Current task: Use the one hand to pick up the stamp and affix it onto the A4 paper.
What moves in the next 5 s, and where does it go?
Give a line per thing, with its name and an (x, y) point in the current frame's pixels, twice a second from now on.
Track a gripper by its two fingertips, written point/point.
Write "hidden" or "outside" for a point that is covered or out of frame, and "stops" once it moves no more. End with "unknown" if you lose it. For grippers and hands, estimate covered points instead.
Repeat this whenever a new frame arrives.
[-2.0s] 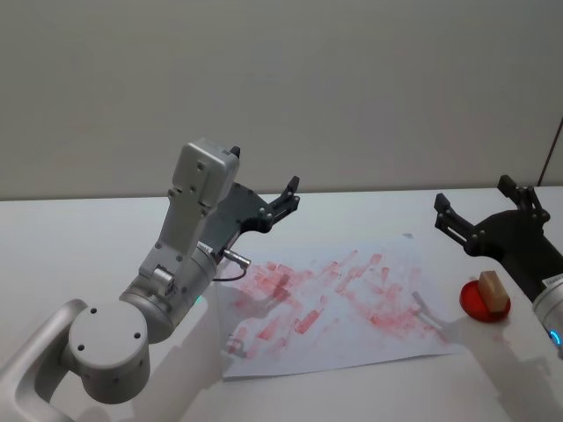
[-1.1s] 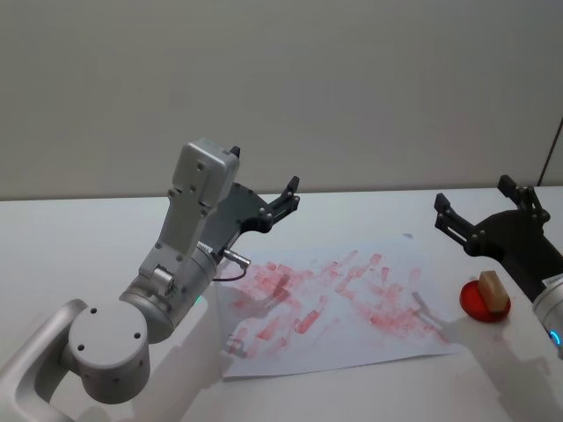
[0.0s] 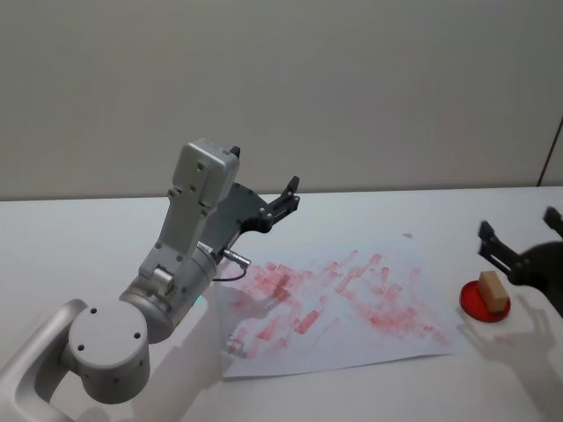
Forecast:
wooden stamp: (494, 291) (494, 291) (494, 291) (493, 291) (493, 291) (491, 291) (483, 290) (471, 276) (436, 258) (397, 282) (372, 299)
robot's right gripper: (480, 228)/(542, 213) (510, 261)/outside (489, 276)/(545, 264) (473, 291)/(528, 280) (463, 293)/(510, 281) (470, 290)/(494, 284) (476, 290)/(488, 286) (466, 274)/(478, 270) (428, 252)/(439, 246) (386, 269)/(395, 261) (363, 310)/(370, 301)

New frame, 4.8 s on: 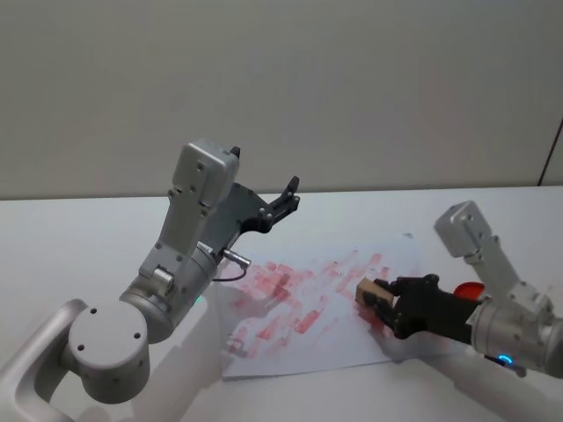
wooden stamp: (374, 296) (368, 303) (371, 289) (386, 243) (421, 227) (468, 255) (482, 271) (488, 284) (490, 290) stops
robot's right gripper: (369, 296)/(376, 288) (361, 314)/(368, 305) (356, 293)/(363, 284) (371, 237)/(379, 228) (414, 226)/(424, 218) (463, 256)/(474, 250) (479, 279)/(490, 273) (479, 289)/(491, 282) (466, 297)/(501, 278) (461, 301)/(508, 276) (461, 301)/(508, 277)

